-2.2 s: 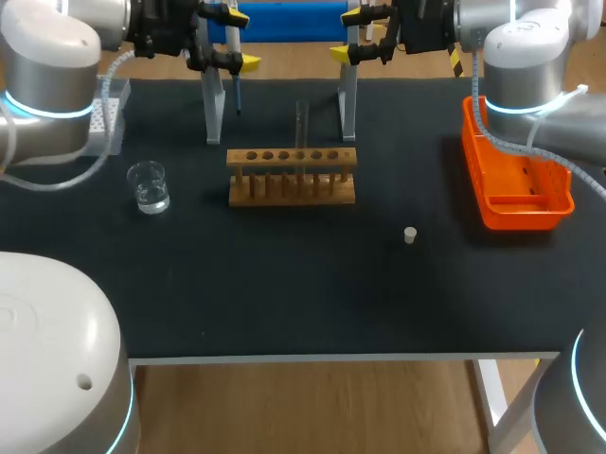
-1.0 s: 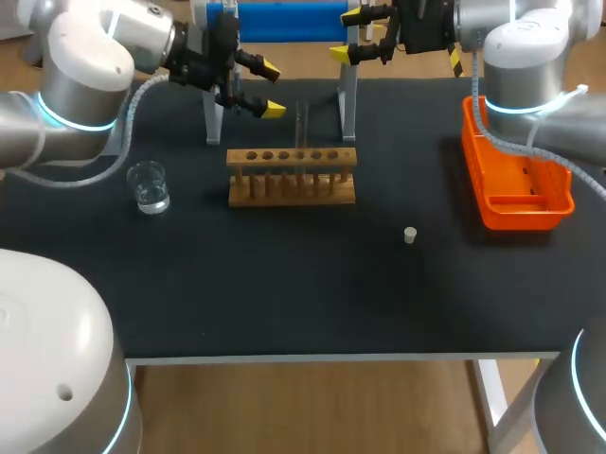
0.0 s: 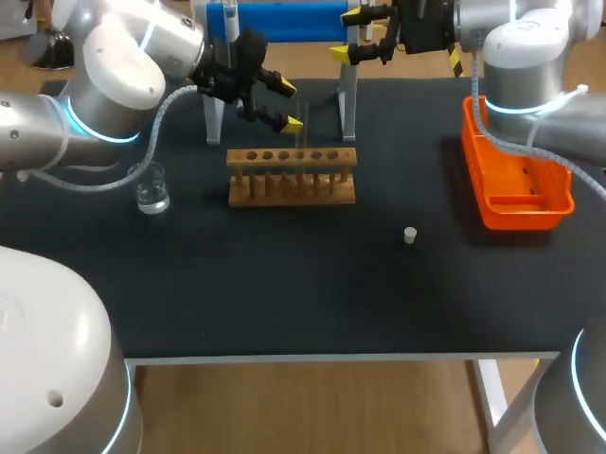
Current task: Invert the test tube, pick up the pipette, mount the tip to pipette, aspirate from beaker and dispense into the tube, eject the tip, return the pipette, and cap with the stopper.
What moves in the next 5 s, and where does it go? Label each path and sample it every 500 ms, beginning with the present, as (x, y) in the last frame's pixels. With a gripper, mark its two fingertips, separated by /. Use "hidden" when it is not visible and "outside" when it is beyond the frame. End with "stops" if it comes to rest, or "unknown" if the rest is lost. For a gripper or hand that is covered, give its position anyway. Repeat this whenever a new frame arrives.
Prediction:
robot's left gripper: (296, 94)/(301, 124) (296, 94)/(302, 124) (302, 99)/(308, 132) (303, 110)/(309, 143) (310, 112)/(315, 144) stops
robot's right gripper: (328, 52)/(338, 23) (328, 52)/(338, 23) (328, 52)/(338, 23) (328, 52)/(338, 23) (328, 52)/(338, 23) (328, 52)/(338, 23) (328, 52)/(338, 23) (328, 52)/(338, 23) (339, 57)/(349, 26) (404, 89)/(418, 57) (436, 164)/(451, 129)

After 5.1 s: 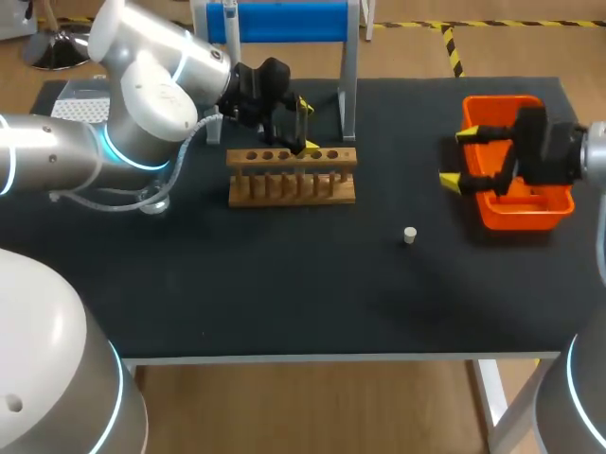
robot's right gripper: (438, 177)/(452, 141) (442, 220)/(458, 185) (443, 221)/(458, 185) (441, 229)/(458, 194) (426, 242)/(445, 209) (413, 249)/(433, 217) (404, 250)/(425, 220) (399, 250)/(421, 220) (398, 244)/(414, 223) (399, 239)/(410, 225) (397, 238)/(407, 226)

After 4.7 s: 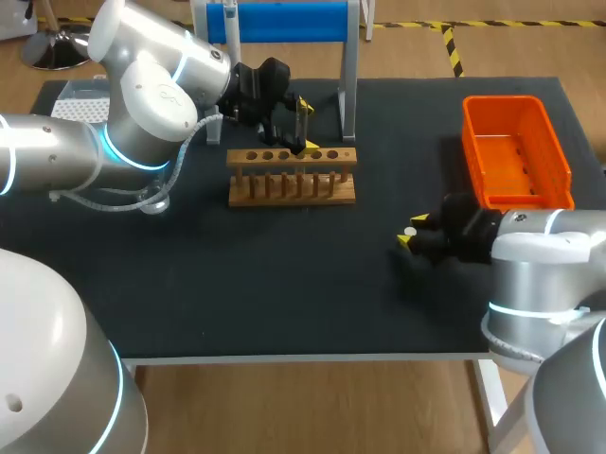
small white stopper: (410, 235) (410, 235) (407, 224) (404, 211) (404, 179) (411, 162) (404, 150) (378, 129) (350, 107) (334, 99) (321, 93)
robot's right gripper: (397, 238)/(408, 225) (397, 239)/(407, 227) (399, 236)/(406, 228) (397, 228)/(402, 223) (389, 174)/(392, 168) (404, 164)/(407, 158) (401, 161)/(403, 154) (364, 126)/(365, 119) (341, 111)/(341, 104) (321, 100)/(321, 93) (308, 95)/(308, 88)

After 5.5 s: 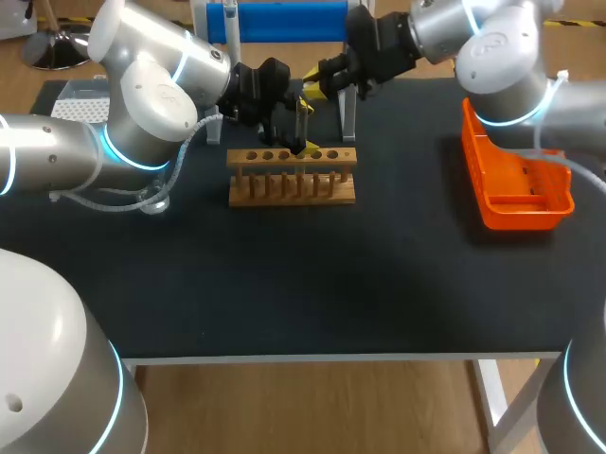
small white stopper: (309, 88) (305, 90) (303, 93) (303, 93) (301, 92) (299, 94) (298, 95) (299, 94) (300, 96) (300, 100) (301, 102)
robot's right gripper: (302, 94)/(301, 87) (297, 95)/(297, 88) (297, 98)/(297, 92) (296, 98)/(296, 91) (294, 96)/(294, 89) (292, 99)/(291, 92) (291, 99)/(291, 93) (291, 97)/(291, 90) (292, 101)/(292, 94) (292, 107)/(292, 100) (294, 117)/(293, 105)

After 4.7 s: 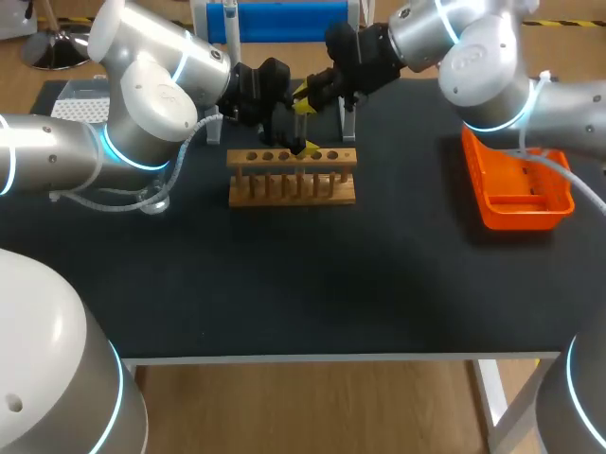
robot's right gripper: (293, 110)/(292, 103) (294, 116)/(294, 95) (301, 113)/(302, 80) (305, 101)/(307, 70) (310, 93)/(309, 76) (299, 87)/(299, 87) (292, 91)/(292, 91) (291, 98)/(291, 98) (292, 94)/(292, 94) (307, 80)/(307, 75) (330, 105)/(335, 76)

